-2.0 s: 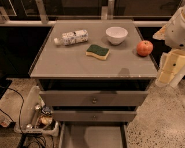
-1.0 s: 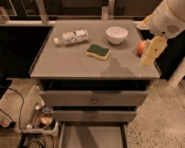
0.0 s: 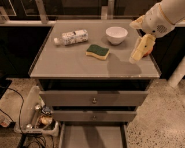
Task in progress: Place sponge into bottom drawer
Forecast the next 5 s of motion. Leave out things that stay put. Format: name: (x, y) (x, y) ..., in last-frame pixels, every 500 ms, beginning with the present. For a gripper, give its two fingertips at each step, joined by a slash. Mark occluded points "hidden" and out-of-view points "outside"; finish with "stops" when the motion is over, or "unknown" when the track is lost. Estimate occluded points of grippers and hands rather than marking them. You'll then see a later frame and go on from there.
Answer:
green and yellow sponge: (98, 52) (98, 52) (98, 52) (98, 52) (98, 52) (98, 52) (98, 52) (96, 52) (96, 52) (98, 54) (104, 59)
robot gripper: (132, 61)/(130, 25) (119, 59)/(121, 27) (108, 57)/(114, 31) (102, 59)/(107, 37) (99, 61)/(105, 40) (97, 62)/(104, 43) (96, 61)/(103, 44) (97, 58)/(100, 48) (97, 57)/(100, 47) (99, 59)/(103, 49) (105, 66)/(108, 53)

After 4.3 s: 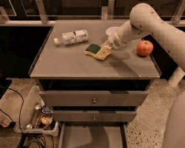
green and yellow sponge: (97, 52) (102, 57) (108, 62) (114, 72) (124, 89) (123, 90) (119, 99) (115, 113) (112, 118) (108, 120) (104, 123)
robot gripper: (97, 57)/(101, 47) (103, 64)/(106, 52) (109, 70)/(112, 56) (116, 81)/(119, 65) (125, 99)/(129, 82) (124, 100)/(127, 83) (119, 109)/(122, 92) (116, 123)/(119, 107) (113, 128)/(116, 113) (109, 130)/(112, 115) (104, 132)/(108, 117)

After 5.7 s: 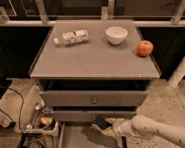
green and yellow sponge: (102, 124) (103, 126) (108, 130) (108, 134) (106, 138) (105, 138) (102, 137) stops
robot gripper: (102, 132)/(106, 120) (104, 134)/(107, 121) (108, 138)/(111, 126) (109, 142)/(111, 130) (106, 145)/(109, 134) (106, 145)/(108, 134) (103, 144)/(105, 133) (102, 143)/(103, 132) (102, 143)/(103, 132) (102, 143)/(103, 132) (102, 146)/(104, 131)

